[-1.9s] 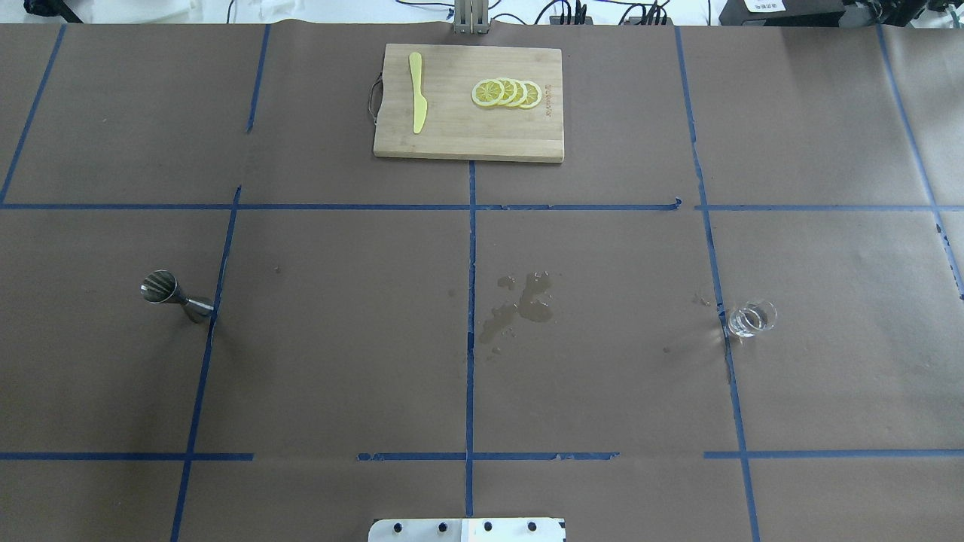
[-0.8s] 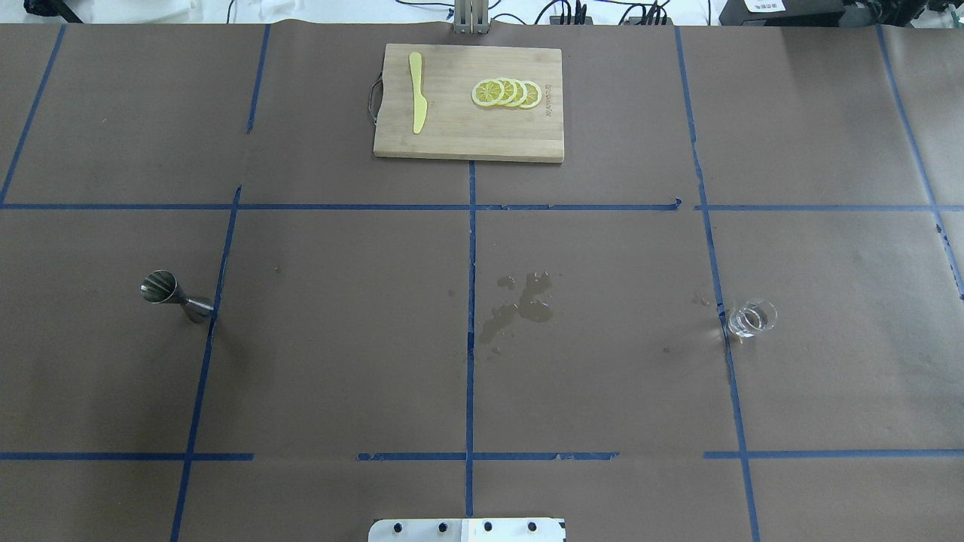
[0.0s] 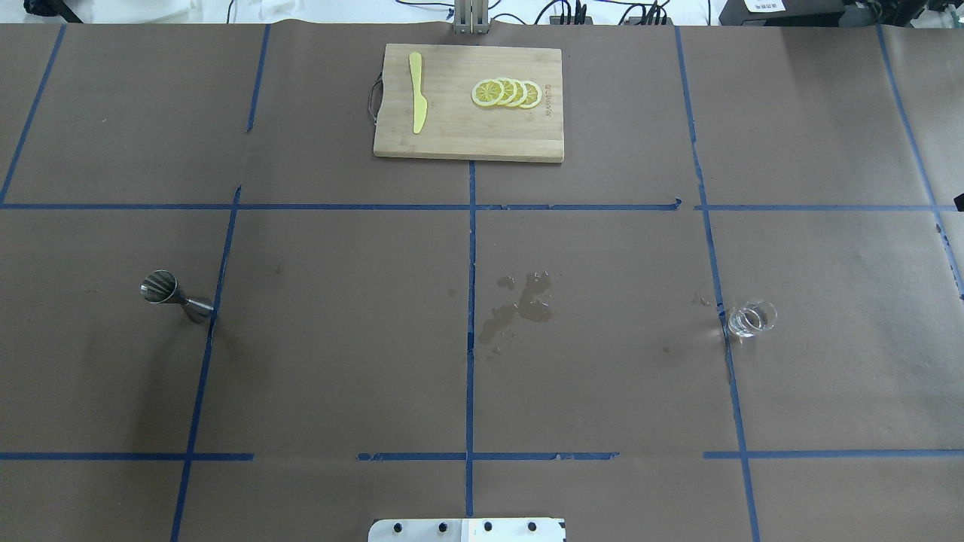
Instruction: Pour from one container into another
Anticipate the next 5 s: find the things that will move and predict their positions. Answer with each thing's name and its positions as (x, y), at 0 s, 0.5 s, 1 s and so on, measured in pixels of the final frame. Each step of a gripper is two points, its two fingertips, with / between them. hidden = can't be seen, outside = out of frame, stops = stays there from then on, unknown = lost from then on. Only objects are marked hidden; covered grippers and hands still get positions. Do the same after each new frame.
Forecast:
robot's left gripper: outside outside/(15, 213) (65, 212)/(112, 228) (111, 267)/(166, 279) (99, 292)/(158, 295) (108, 311)/(169, 311) (117, 321)/(177, 320) (132, 318)/(192, 318) (143, 310)/(202, 310) (143, 306)/(202, 306) (152, 305)/(210, 305)
robot's right gripper: (960, 209)/outside (951, 212)/outside (934, 219)/outside (927, 222)/outside (926, 221)/outside (923, 218)/outside (920, 213)/outside stops

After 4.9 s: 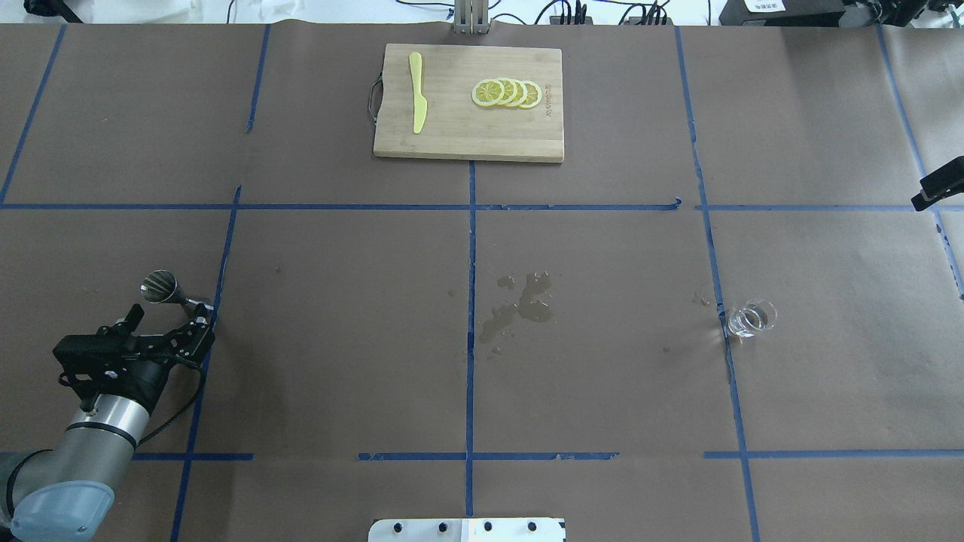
robot's left gripper: (150, 306)/(209, 306) (146, 298)/(204, 297) (138, 294)/(197, 293) (144, 294)/(201, 293) (150, 294)/(202, 294) (153, 294)/(201, 294) (160, 295)/(200, 295) (174, 294)/(192, 295) (176, 292)/(190, 292) (177, 285)/(191, 286) (196, 281)/(209, 283)
robot's right gripper: (918, 208)/outside (917, 207)/outside (917, 204)/outside (917, 204)/outside (917, 204)/outside (917, 205)/outside (917, 206)/outside (917, 205)/outside (917, 204)/outside (911, 195)/outside (891, 178)/(945, 172)

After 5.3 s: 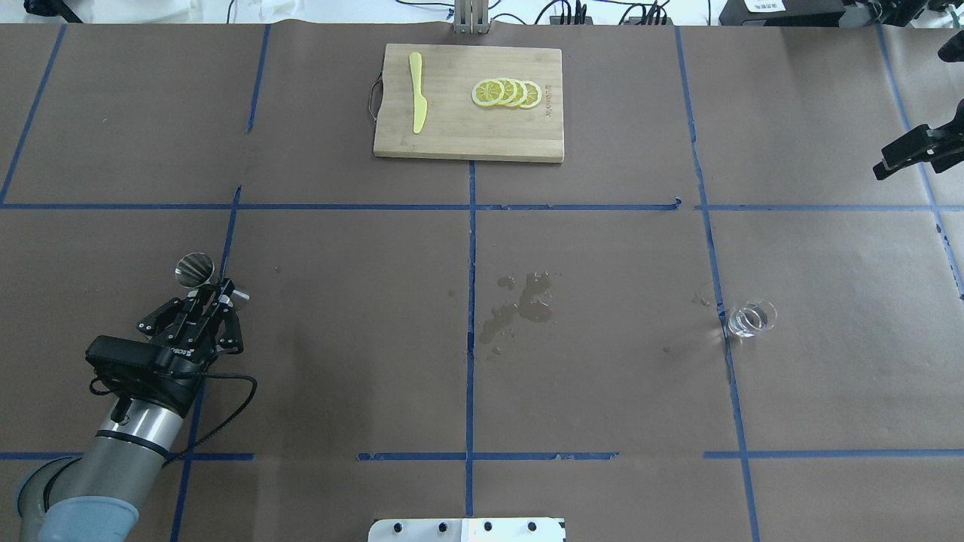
steel jigger: (209, 282) (258, 280) (307, 278) (339, 275) (350, 270) (355, 266) (357, 264) (361, 262) stops
robot's left gripper: (218, 277)/(232, 280) (275, 268)/(289, 271) (315, 270)/(329, 275) (345, 270)/(359, 275) (353, 265)/(367, 270) (356, 261)/(370, 266) (358, 259)/(372, 265) (363, 258)/(377, 263) stops
robot's right gripper: (879, 176)/(933, 170) (859, 175)/(912, 170) (814, 185)/(867, 182) (773, 232)/(830, 233) (723, 281)/(784, 289) (714, 303)/(772, 314) (728, 321)/(786, 329) (739, 321)/(796, 326) (731, 318)/(787, 323) (725, 321)/(781, 324) (724, 321)/(780, 325)

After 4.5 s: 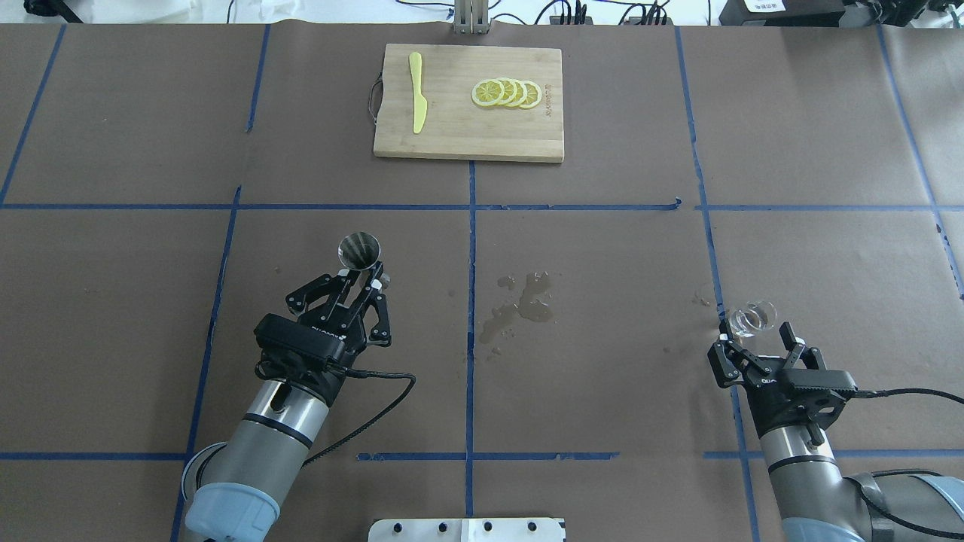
steel jigger: (364, 262) (366, 262) (367, 262) (367, 262) (367, 262) (367, 262) (367, 262) (368, 262) (369, 262) (373, 262) (384, 263)
small clear glass cup: (750, 319) (750, 319) (750, 319) (750, 319) (750, 319) (752, 319) (753, 319) (754, 314) (742, 296) (736, 290) (708, 285)
robot's left gripper: (366, 257)/(381, 262) (369, 256)/(383, 261) (370, 257)/(384, 262) (369, 257)/(384, 262) (370, 258)/(384, 263) (370, 258)/(385, 263) (370, 258)/(385, 264) (371, 258)/(385, 263) (371, 258)/(385, 264) (375, 257)/(389, 262) (389, 261)/(403, 267)
robot's right gripper: (725, 321)/(782, 324) (724, 321)/(780, 325) (723, 322)/(778, 325) (717, 322)/(771, 325) (720, 318)/(771, 322) (724, 315)/(772, 319) (733, 313)/(764, 315) (731, 307)/(762, 309) (720, 291)/(752, 293) (712, 283)/(745, 284) (676, 277)/(710, 277)

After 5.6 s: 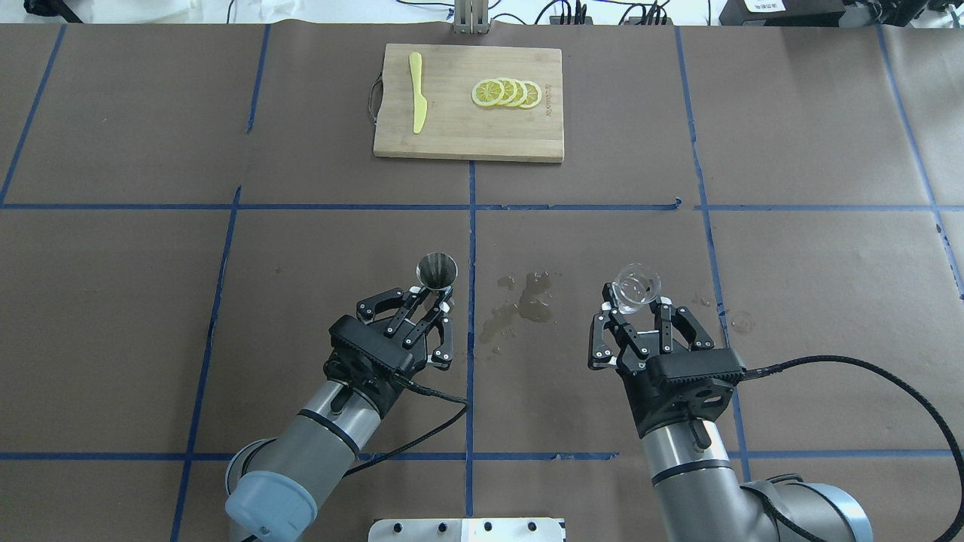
steel jigger: (438, 279) (460, 300) (482, 322) (488, 330) (489, 334) (493, 338) (501, 340) stops
small clear glass cup: (634, 289) (602, 302) (569, 315) (558, 323) (554, 330) (547, 332) (541, 327) (541, 322) (543, 317) (545, 315) (548, 310)
robot's left gripper: (440, 279)/(452, 286) (467, 293)/(478, 303) (489, 324)/(498, 337) (492, 333)/(500, 346) (493, 332)/(501, 346) (497, 336)/(505, 350) (505, 338)/(512, 352) (506, 341)/(514, 355) stops
robot's right gripper: (609, 282)/(645, 280) (566, 297)/(605, 292) (536, 310)/(577, 303) (530, 316)/(572, 307) (527, 326)/(569, 314) (522, 326)/(563, 313) (514, 321)/(556, 308) (517, 315)/(559, 302) (521, 311)/(562, 297) (526, 310)/(565, 295) (532, 306)/(570, 291)

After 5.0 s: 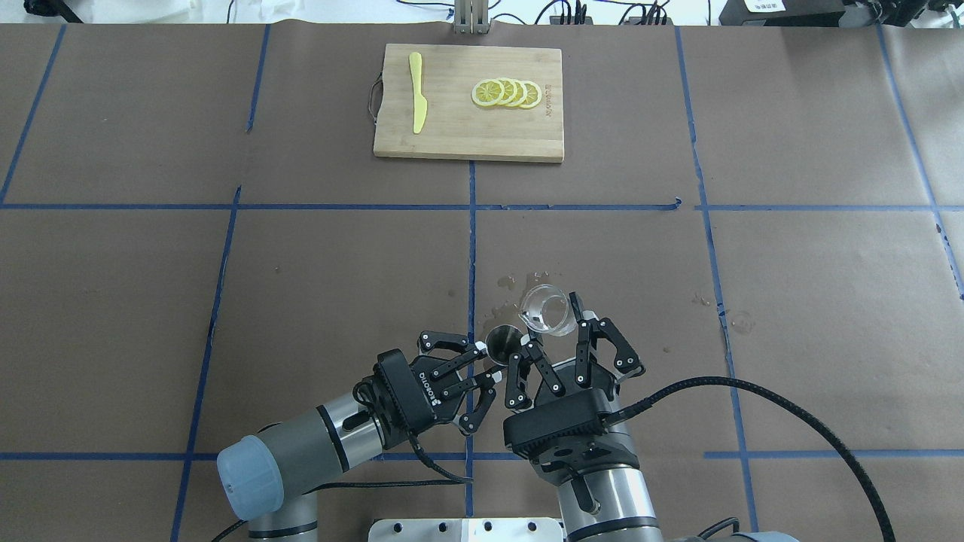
steel jigger: (505, 345) (506, 346) (510, 346) (515, 346) (521, 345) (523, 345) (524, 344) (526, 342) stops
small clear glass cup: (548, 310) (550, 307) (551, 307) (553, 307) (554, 308) (557, 309) (560, 309) (563, 312) stops
robot's left gripper: (509, 345)/(516, 359) (511, 346)/(518, 359) (517, 345)/(524, 359) (519, 345)/(527, 359) (525, 344)/(533, 358) (525, 343)/(533, 357) (526, 343)/(534, 357) (529, 341)/(536, 355) (530, 341)/(538, 355) stops
robot's right gripper: (532, 306)/(570, 291) (536, 303)/(574, 286) (537, 303)/(575, 286) (541, 303)/(578, 285) (543, 304)/(579, 285) (547, 304)/(582, 285) (554, 303)/(588, 282) (556, 307)/(588, 286) stops

